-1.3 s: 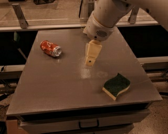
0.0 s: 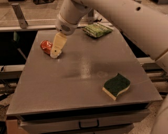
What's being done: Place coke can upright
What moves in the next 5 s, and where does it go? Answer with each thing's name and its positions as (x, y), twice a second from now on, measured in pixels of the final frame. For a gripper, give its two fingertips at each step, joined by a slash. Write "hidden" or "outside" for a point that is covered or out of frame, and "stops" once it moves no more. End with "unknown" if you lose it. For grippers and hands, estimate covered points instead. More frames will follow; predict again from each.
red coke can: (51, 49) (51, 49) (51, 48) (52, 48) (53, 48) (55, 46) (57, 45) (57, 37) (57, 29) (62, 30) (67, 30)
robot gripper: (54, 57)/(58, 28) (44, 54)/(52, 28) (40, 52)/(54, 30) (39, 53)/(57, 34) (42, 54)/(57, 39) (46, 52)/(57, 42) (49, 49)/(58, 40) (48, 40)/(54, 32) (47, 31)/(51, 24) (53, 32)/(57, 23) (59, 34)/(63, 23)

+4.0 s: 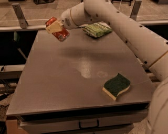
red coke can: (57, 29) (62, 30) (67, 30) (72, 31) (76, 33) (89, 36) (97, 41) (103, 46) (106, 50) (108, 52) (110, 53)
robot gripper: (47, 31)/(51, 24) (53, 32)/(57, 23) (59, 34)/(63, 23) (64, 35)/(68, 23) (68, 36)/(73, 24) (81, 38)/(85, 26) (89, 43)/(94, 31) (96, 49)/(101, 37) (99, 52)/(105, 41) (101, 54)/(106, 43) (106, 60)/(109, 40)

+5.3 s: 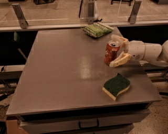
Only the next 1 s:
robot gripper: (111, 65)/(112, 37) (126, 52)/(132, 18) (141, 38)/(151, 0)

